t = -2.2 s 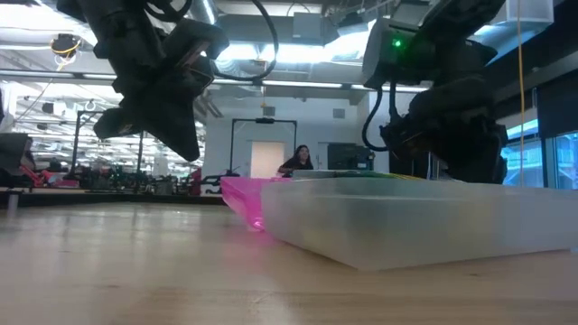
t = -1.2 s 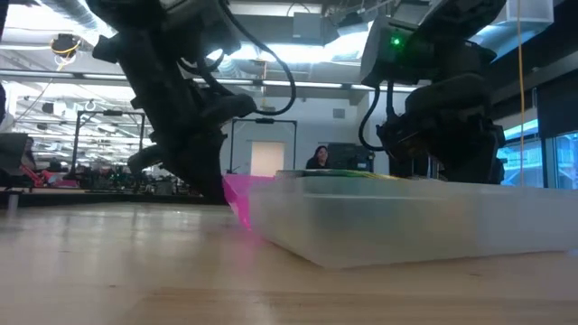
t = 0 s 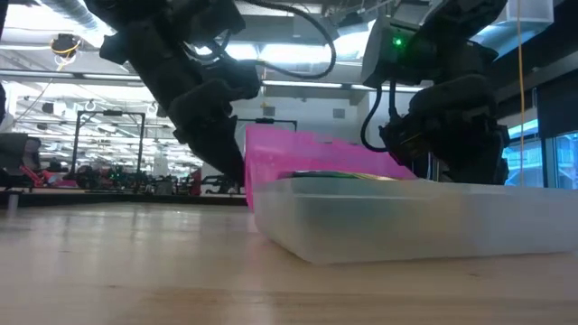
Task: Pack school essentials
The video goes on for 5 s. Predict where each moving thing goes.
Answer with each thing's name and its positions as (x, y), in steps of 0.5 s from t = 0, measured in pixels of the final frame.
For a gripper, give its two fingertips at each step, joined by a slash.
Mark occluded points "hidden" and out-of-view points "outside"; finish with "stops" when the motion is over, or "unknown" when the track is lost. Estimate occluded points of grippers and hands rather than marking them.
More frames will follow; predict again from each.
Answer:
translucent pencil box with pink lid: (396, 206) (384, 186) (391, 191) (396, 194) (400, 185) (415, 191) (426, 197) (426, 197) (426, 197) (424, 197) (403, 196)
robot's left gripper: (250, 184)/(250, 184) (251, 183)/(251, 183) (256, 167)/(256, 167) (257, 165)/(257, 165) (270, 152)/(270, 152) (287, 105)/(287, 105) (278, 103)/(278, 102) (269, 110)/(269, 110) (266, 115)/(266, 115) (266, 115)/(266, 114) (254, 130)/(254, 130)
robot's right gripper: (472, 227)/(477, 233) (450, 191)/(455, 200) (438, 168)/(443, 178) (451, 160)/(456, 173) (439, 82)/(443, 101) (420, 45)/(424, 64) (425, 45)/(425, 63) (433, 69)/(427, 85) (451, 101)/(450, 102) (465, 157)/(465, 157) (446, 182)/(445, 182)

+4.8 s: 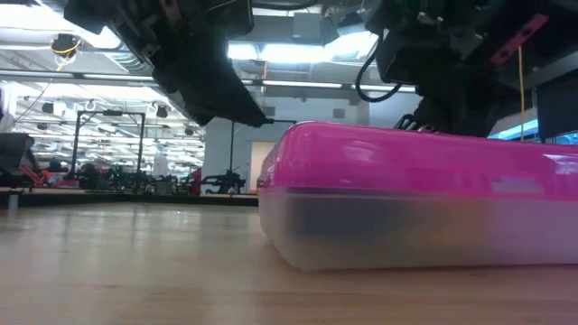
translucent pencil box with pink lid: (423, 197) (375, 195) (327, 194) (332, 195) (337, 195) (340, 195) (330, 194) stops
robot's left gripper: (263, 119)/(263, 119) (248, 132)/(248, 132) (266, 124)/(266, 124) (275, 157)/(275, 157) (270, 179)/(270, 179) (273, 178)/(273, 178) (267, 138)/(267, 138) (221, 29)/(221, 29) outside outside outside
robot's right gripper: (463, 170)/(463, 170) (377, 181)/(377, 181) (336, 134)/(336, 134) (337, 111)/(337, 111) (358, 116)/(358, 116) (383, 172)/(383, 173) (371, 142)/(371, 142) (385, 43)/(385, 43) outside outside outside

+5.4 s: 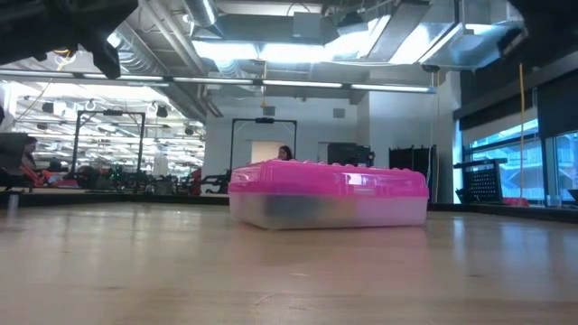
robot's left gripper: (136, 1)/(136, 1) (139, 12)/(139, 12) stops
robot's right gripper: outside (477, 35)/(477, 36) (454, 83)/(454, 84) (451, 88)/(451, 88) stops

